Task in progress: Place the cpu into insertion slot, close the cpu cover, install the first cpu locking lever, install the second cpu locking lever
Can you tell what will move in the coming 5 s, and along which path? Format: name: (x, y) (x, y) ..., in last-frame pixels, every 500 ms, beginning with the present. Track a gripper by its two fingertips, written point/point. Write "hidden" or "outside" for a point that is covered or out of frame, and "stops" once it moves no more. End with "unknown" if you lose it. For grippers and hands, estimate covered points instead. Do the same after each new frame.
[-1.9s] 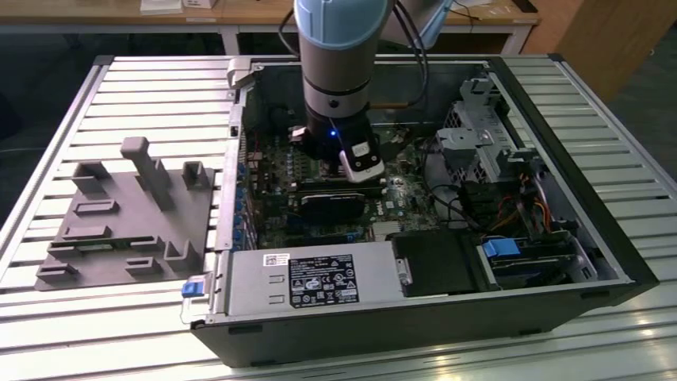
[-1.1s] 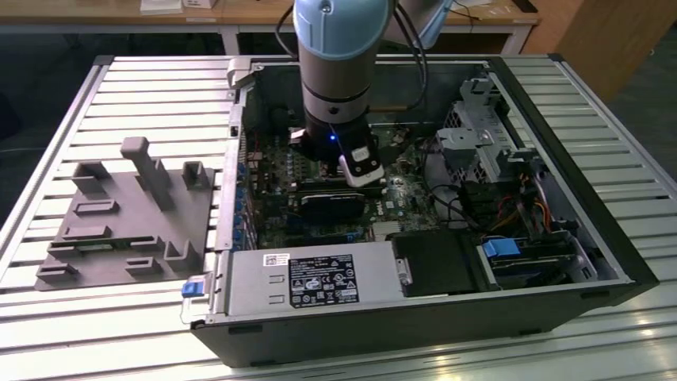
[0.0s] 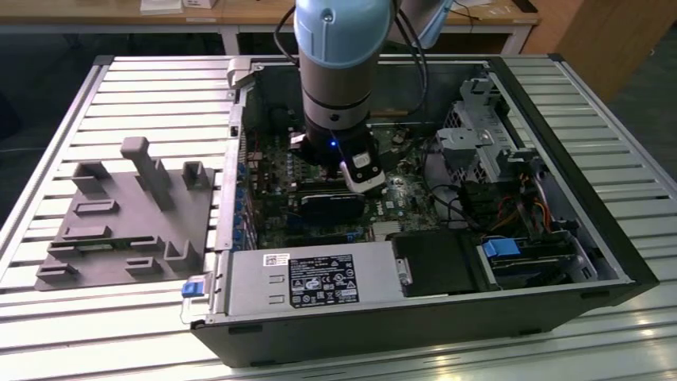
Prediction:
gripper: (333, 177)/(333, 177) (333, 178)/(333, 178) (333, 179)/(333, 179) (331, 179)/(330, 179) (328, 179)/(328, 179) (325, 180)/(325, 180) (323, 180)/(323, 180) (321, 181)/(321, 181) (319, 180)/(319, 180) stops

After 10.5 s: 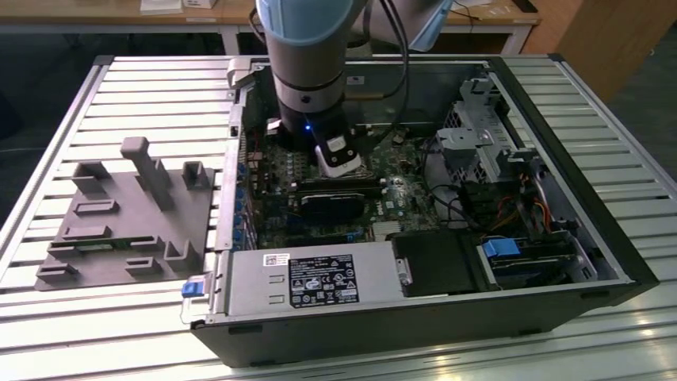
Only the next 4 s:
gripper: (315, 165)/(315, 165) (319, 163)/(319, 163) (330, 163)/(330, 163) (341, 162)/(341, 162) (346, 163)/(346, 163) (345, 161)/(345, 161) (346, 158)/(345, 158) stops

